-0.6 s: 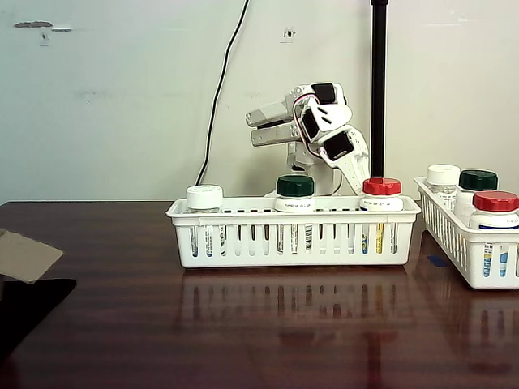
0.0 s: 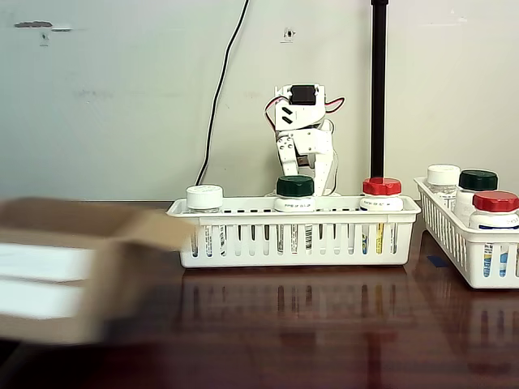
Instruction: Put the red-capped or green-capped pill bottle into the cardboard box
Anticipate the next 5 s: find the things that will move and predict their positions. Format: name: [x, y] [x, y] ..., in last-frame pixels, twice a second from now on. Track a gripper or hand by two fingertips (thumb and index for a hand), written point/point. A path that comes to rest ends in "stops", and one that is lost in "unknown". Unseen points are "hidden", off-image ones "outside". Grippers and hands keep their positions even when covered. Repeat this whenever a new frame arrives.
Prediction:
cardboard box labeled JOHN: [75, 270] [186, 271] [297, 272] [297, 272] [297, 272] [297, 272] [298, 272] [311, 270] [315, 274] stops
red-capped pill bottle: [495, 237] [495, 237] [495, 237] [495, 237] [495, 237] [494, 229] [383, 195] [328, 235] [322, 253] stops
green-capped pill bottle: [294, 217] [294, 217] [294, 217] [294, 217] [294, 217] [294, 217] [294, 217] [294, 217] [302, 218] [310, 218] [311, 218]
white robot gripper: [298, 199]/[317, 199] [296, 182]/[313, 182] [294, 165]/[309, 165] [277, 128]/[321, 123] [261, 151]/[318, 144] [268, 169]/[319, 160] [269, 195]/[322, 190] [278, 203]/[325, 200] [287, 204]/[324, 201] [294, 200]/[326, 198] [277, 186]/[330, 181]
human hand: outside outside [21, 209]/[6, 194] outside [430, 147]/[448, 136] [499, 197]/[507, 177] [391, 170]/[407, 158] [338, 199]/[358, 179] outside outside outside

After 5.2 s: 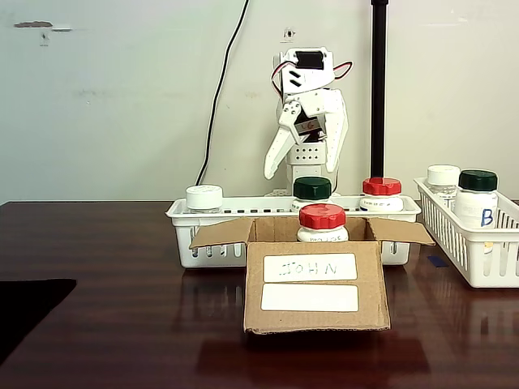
green-capped pill bottle: [311, 218] [311, 218] [319, 218] [319, 202] [311, 198] [301, 197] [291, 196] [280, 228] [275, 246] stops
white robot gripper: [268, 178]/[331, 172] [272, 195]/[337, 191] [295, 206]/[341, 201] [298, 193]/[340, 188] [289, 188]/[332, 183] [278, 185]/[323, 180] [267, 183]/[313, 177] [255, 180]/[307, 172] [268, 160]/[299, 155] [286, 154]/[298, 151] [291, 185]/[302, 184]

